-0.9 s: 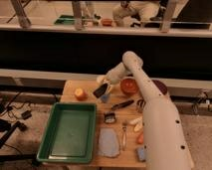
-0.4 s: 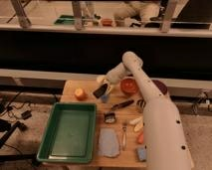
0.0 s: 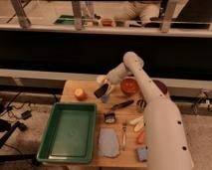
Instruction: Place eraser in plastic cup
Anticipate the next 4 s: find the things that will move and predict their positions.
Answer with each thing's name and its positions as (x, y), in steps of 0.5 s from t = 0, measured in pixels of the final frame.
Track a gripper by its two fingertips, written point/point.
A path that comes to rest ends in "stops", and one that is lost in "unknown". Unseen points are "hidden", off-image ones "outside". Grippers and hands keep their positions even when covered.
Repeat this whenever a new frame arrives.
black eraser: (101, 91) (101, 91) (101, 91) (101, 91) (101, 91) (101, 90) (98, 90) (94, 91) (95, 88)
robot's right gripper: (102, 88)/(101, 87) (102, 89)/(101, 87) (102, 89)/(101, 87) (102, 89)/(101, 87) (103, 90)/(100, 86) (107, 95)/(97, 81) stops

